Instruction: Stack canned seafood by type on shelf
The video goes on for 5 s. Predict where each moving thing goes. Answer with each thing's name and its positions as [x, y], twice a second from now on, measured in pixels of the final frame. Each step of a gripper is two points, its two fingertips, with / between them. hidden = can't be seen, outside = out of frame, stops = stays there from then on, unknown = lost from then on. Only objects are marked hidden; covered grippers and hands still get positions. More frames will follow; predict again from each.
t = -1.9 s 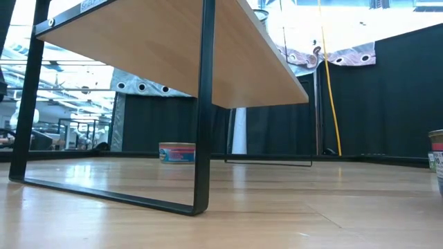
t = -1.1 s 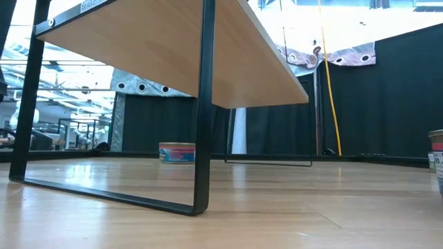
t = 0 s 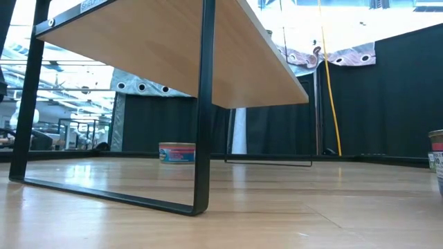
green-label seafood can: [441, 162] [441, 162] [441, 162] [441, 162] [441, 162] [441, 162] [441, 161] [440, 160] [436, 161] [427, 162] [414, 162]
right gripper: outside outside outside [401, 21]/[398, 19] [417, 94]/[414, 88] [433, 130]/[428, 126] [434, 148]/[428, 145] [427, 160]/[421, 157] [427, 160]/[420, 157] [419, 156]/[413, 154] [403, 156]/[399, 154]

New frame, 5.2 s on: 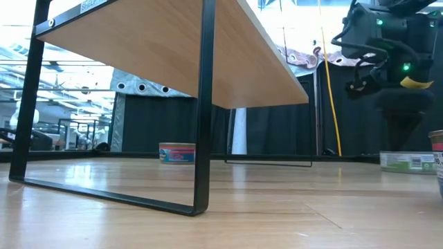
green-label seafood can: [409, 162] [407, 163] [407, 163] [406, 163] [405, 162] [401, 151] [381, 147] [356, 146] [368, 146] stops
right gripper: [397, 156]/[393, 154] [400, 156]/[396, 154] [405, 156]/[400, 154] [399, 145]/[395, 142] [400, 151]/[395, 149] [399, 160]/[395, 157] [391, 137]/[388, 133] [381, 107]/[379, 101] [361, 115]/[350, 111] [367, 124]/[355, 120] [373, 133]/[361, 128]

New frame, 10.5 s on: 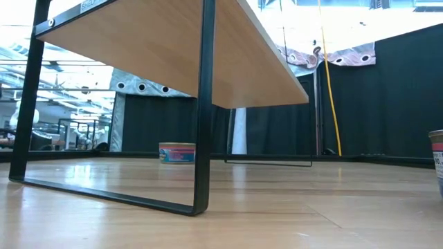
pink-label seafood can: hidden hidden hidden hidden hidden hidden [264, 7] [263, 17] [262, 19] stops
right gripper: outside outside outside outside outside outside [267, 3]/[270, 1] [264, 20]/[270, 3] [263, 24]/[268, 6] [259, 24]/[265, 7] [262, 8]/[265, 2]

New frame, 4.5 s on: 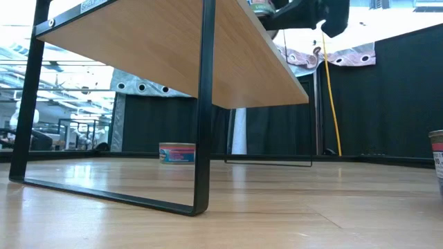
right gripper: [259, 24]/[265, 7] [262, 8]/[265, 2] [264, 9]/[252, 3] outside outside outside outside outside outside outside outside

